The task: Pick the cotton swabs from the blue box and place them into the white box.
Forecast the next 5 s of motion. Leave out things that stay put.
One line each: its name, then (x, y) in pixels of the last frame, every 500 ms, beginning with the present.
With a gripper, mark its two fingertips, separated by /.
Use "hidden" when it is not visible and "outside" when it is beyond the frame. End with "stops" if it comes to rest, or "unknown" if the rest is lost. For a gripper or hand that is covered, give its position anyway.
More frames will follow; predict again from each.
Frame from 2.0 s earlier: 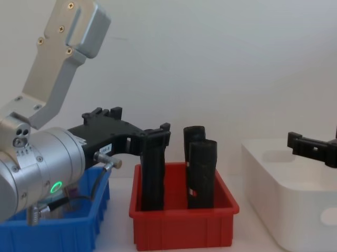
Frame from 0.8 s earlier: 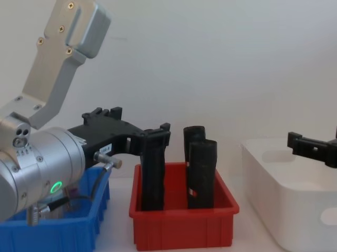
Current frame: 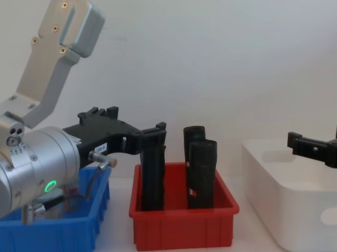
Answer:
clear swab jar with light blue lid: (49, 209) (49, 209) (49, 209) (49, 209) (49, 209) (46, 209) (41, 207) (44, 196) (57, 169) (87, 149) (122, 138)
left gripper: (113, 112)/(162, 128) (85, 120)/(131, 134) (62, 135)/(106, 145) (46, 155)/(87, 162) (32, 174)/(71, 180) (25, 187)/(62, 192) (25, 190)/(57, 194) (28, 178)/(59, 182) (44, 146)/(74, 152) (78, 124)/(105, 131) (116, 111)/(141, 119)

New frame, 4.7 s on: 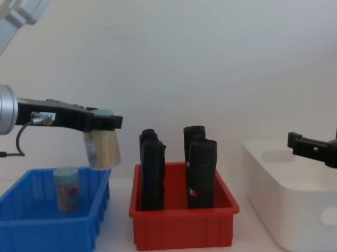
clear swab jar with light blue lid: (101, 140) (140, 136) (173, 134) (181, 133) (184, 133) (185, 133) (185, 133) (185, 133) (184, 132) (182, 131) (186, 128)
left gripper: (93, 113)/(119, 122) (135, 109)/(159, 117) (171, 105)/(194, 112) (180, 104)/(203, 111) (183, 103)/(207, 111) (184, 103)/(208, 111) (184, 103)/(208, 111) (184, 103)/(208, 111) (184, 103)/(207, 110) (180, 101)/(207, 110) (166, 97)/(211, 112)
right gripper: (292, 140)/(336, 132) (292, 140)/(336, 132) (292, 140)/(336, 132) (281, 142)/(328, 131) (252, 147)/(296, 130) (220, 152)/(261, 132) (199, 154)/(240, 135) (177, 156)/(219, 138) (164, 156)/(200, 140) (163, 154)/(188, 140) (165, 149)/(190, 137)

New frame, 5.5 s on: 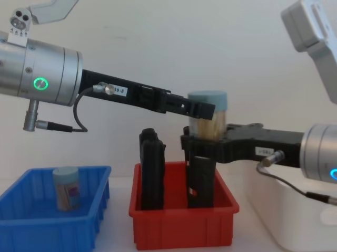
clear swab jar with light blue lid: (207, 125) (255, 122) (304, 120) (331, 131) (335, 164) (333, 204) (332, 209) (332, 215) stops
left gripper: (166, 97)/(211, 112) (166, 97)/(211, 112) (166, 97)/(211, 112) (166, 97)/(211, 112) (166, 97)/(211, 112) (166, 97)/(211, 112) (166, 97)/(211, 112) (166, 97)/(211, 112) (166, 97)/(211, 112) (171, 101)/(211, 113) (173, 105)/(208, 117)
right gripper: (184, 143)/(211, 133) (230, 138)/(259, 129) (280, 133)/(310, 127) (311, 143)/(335, 138) (318, 152)/(336, 146) (319, 151)/(336, 145) (322, 139)/(336, 134) (324, 127)/(336, 122) (326, 120)/(336, 115) (326, 119)/(336, 114) (323, 121)/(336, 116)

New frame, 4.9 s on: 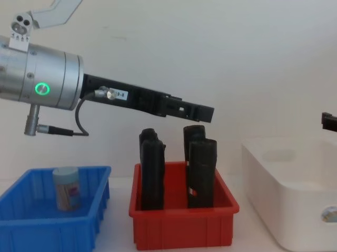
left gripper: (175, 104)/(210, 114) (166, 111)/(202, 127) (155, 113)/(198, 132) (140, 113)/(185, 131) (125, 113)/(173, 129) (118, 112)/(167, 129) stops
right gripper: (325, 119)/(336, 114) (312, 129)/(336, 122) (298, 138)/(336, 130) (296, 138)/(336, 131) (293, 139)/(336, 132) (290, 141)/(336, 133) (283, 144)/(330, 135) (261, 150)/(304, 138) (231, 159)/(267, 145) (203, 170)/(237, 155) (189, 174)/(220, 159)

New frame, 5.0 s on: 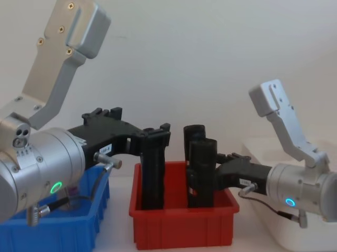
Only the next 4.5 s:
black roll with red label: (202, 180) (202, 180) (201, 177) (216, 147) (232, 117) (262, 101) (288, 110) (305, 130) (316, 189) (320, 203)
right gripper: (189, 174)/(220, 159) (184, 171)/(212, 159) (185, 165)/(206, 157) (201, 132)/(223, 127) (218, 100)/(241, 96) (247, 82)/(271, 80) (271, 90)/(298, 87) (287, 107)/(315, 103) (285, 114)/(326, 107) (285, 115)/(329, 107)

